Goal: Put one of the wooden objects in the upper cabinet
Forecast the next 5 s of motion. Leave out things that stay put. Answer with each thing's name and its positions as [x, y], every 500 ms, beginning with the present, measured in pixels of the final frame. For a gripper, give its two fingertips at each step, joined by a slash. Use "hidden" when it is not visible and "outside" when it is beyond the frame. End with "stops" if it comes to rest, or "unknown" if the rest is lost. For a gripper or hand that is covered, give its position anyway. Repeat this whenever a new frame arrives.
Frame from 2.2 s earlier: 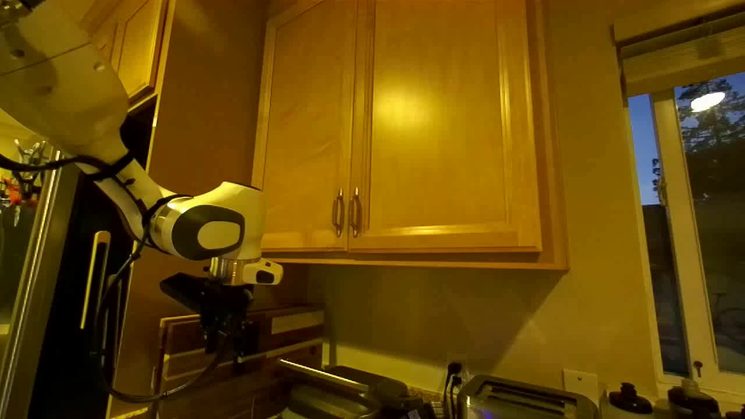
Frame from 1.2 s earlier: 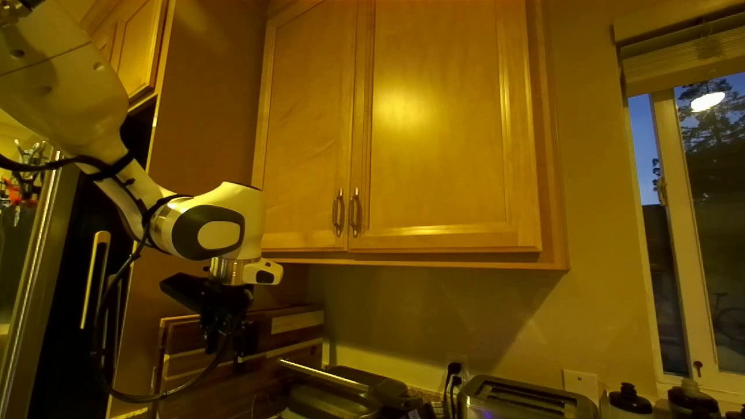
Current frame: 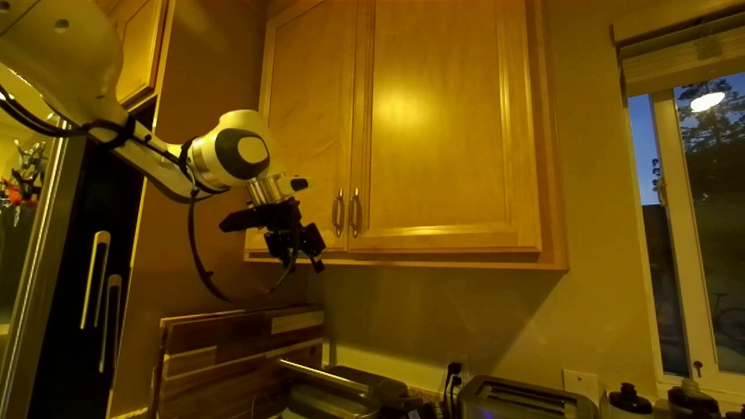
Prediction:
wooden cabinet door with metal handle: [445, 123] [445, 123] [445, 123] [445, 123] [445, 123] [445, 123] [445, 123] [445, 123] [439, 123] [433, 123] [427, 123]
gripper: [318, 271]/[292, 272] [331, 246]/[306, 249] [337, 234]/[313, 238] [356, 205]/[333, 210] [362, 213]/[346, 215] [364, 212]/[350, 214] [356, 214]/[351, 214] [356, 213]/[351, 214] [345, 209]/[340, 210] [327, 198]/[323, 199] [324, 188]/[316, 193]

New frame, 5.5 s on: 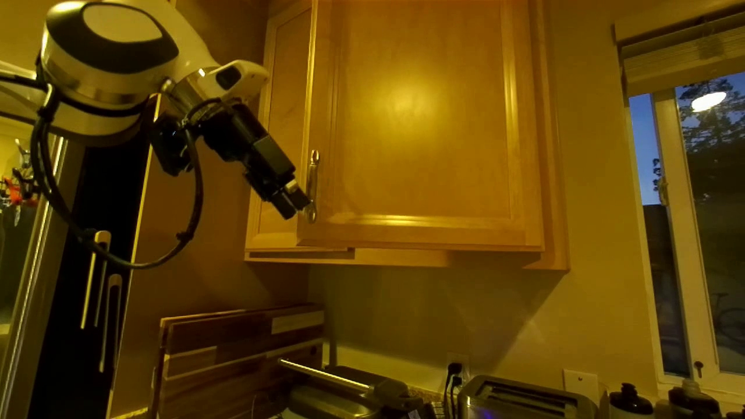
gripper: [307, 204]/[294, 213] [264, 234]/[250, 240] [290, 228]/[284, 231] [317, 216]/[316, 220] [320, 212]/[324, 221] [324, 216]/[330, 227] [325, 221]/[332, 234] [305, 212]/[324, 232] [294, 206]/[328, 234] [286, 195]/[328, 231] [291, 199]/[322, 234]

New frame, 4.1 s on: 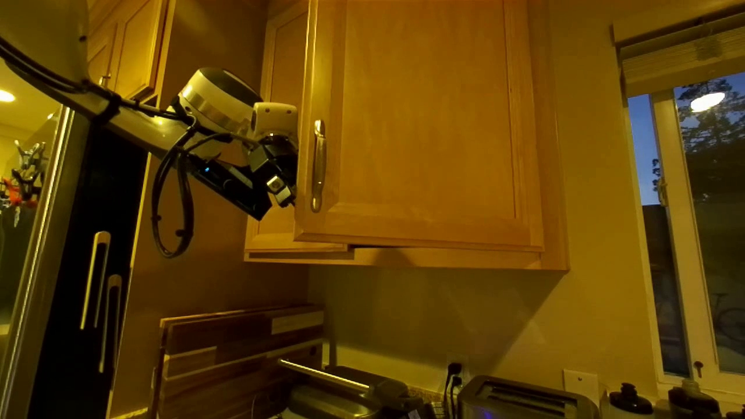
wooden cabinet door with metal handle: [419, 121] [427, 119] [439, 118] [455, 117] [484, 115] [527, 114] [572, 114] [634, 114] stops
gripper: [294, 204]/[330, 234] [283, 193]/[326, 232] [300, 205]/[324, 235] [336, 220]/[335, 235] [333, 252]/[319, 252] [302, 282]/[279, 279] [294, 281]/[269, 282] [294, 281]/[269, 282] [292, 275]/[256, 279] [260, 267]/[212, 272] [223, 270]/[169, 277]

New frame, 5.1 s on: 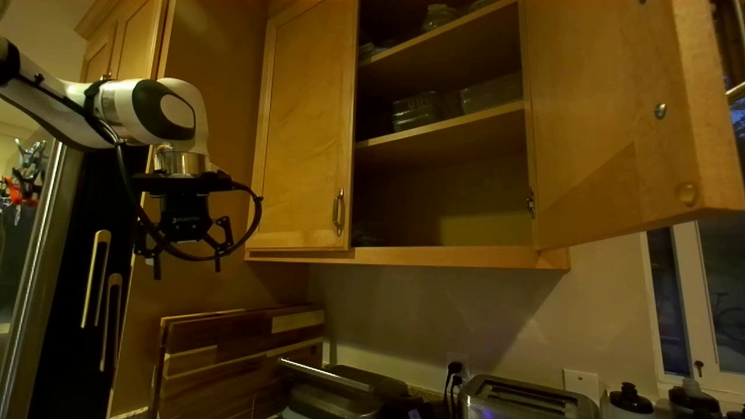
wooden tongs: [95, 277] [95, 277] [95, 277] [95, 277] [95, 277] [95, 277] [95, 277] [95, 277] [95, 277] [91, 278] [80, 278]
gripper: [217, 271]/[162, 278] [216, 271]/[162, 278] [199, 269]/[146, 275] [157, 262]/[105, 268] [140, 257]/[90, 261] [136, 257]/[85, 259] [135, 257]/[85, 259] [127, 241]/[78, 241] [119, 243]/[70, 243] [110, 244]/[74, 244] [94, 244]/[77, 244]

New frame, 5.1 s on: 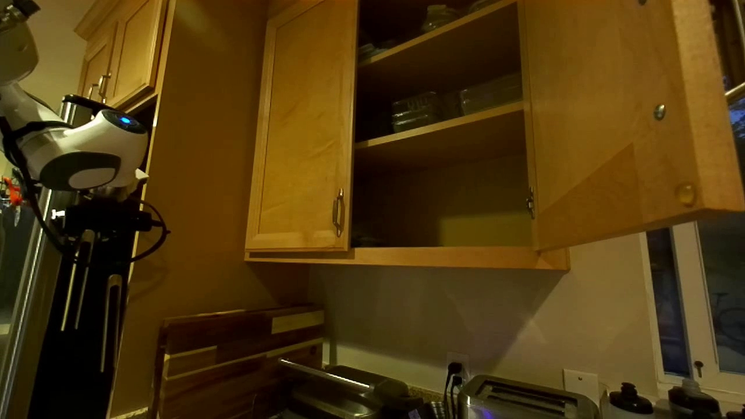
wooden tongs: [78, 278] [80, 278] [99, 278] [99, 278] [99, 278] [99, 278] [99, 278] [99, 278] [99, 278] [104, 282] [126, 287]
gripper: [94, 244]/[77, 244] [95, 244]/[78, 244] [124, 244]/[122, 244] [110, 248]/[91, 247] [112, 233]/[69, 231] [118, 234]/[71, 229] [117, 237]/[83, 234] [109, 237]/[94, 237] [110, 237]/[94, 237] [117, 239]/[103, 239] [133, 246]/[119, 246]

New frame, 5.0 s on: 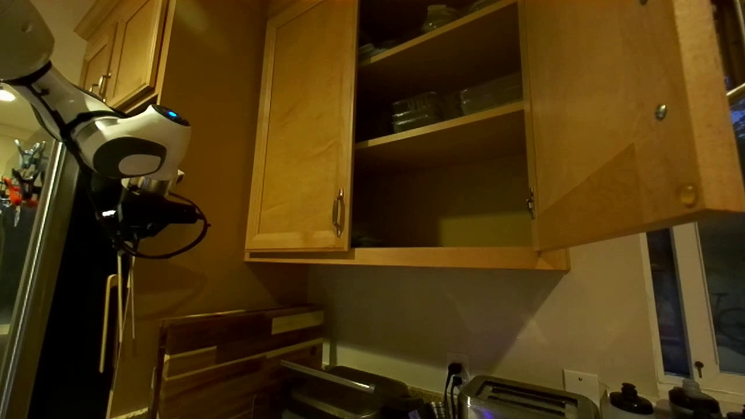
wooden tongs: [126, 287] [149, 284] [155, 276] [152, 276] [188, 272] [261, 249] [321, 227] [366, 214] [384, 215] [394, 228] [404, 232]
gripper: [133, 246]/[119, 246] [157, 243]/[142, 243] [162, 237]/[147, 236] [161, 238]/[145, 237] [176, 237]/[160, 237] [235, 218]/[224, 219] [286, 205]/[280, 208] [323, 198]/[321, 200] [341, 200]/[340, 202] [357, 213]/[356, 215] [367, 217]/[365, 220]

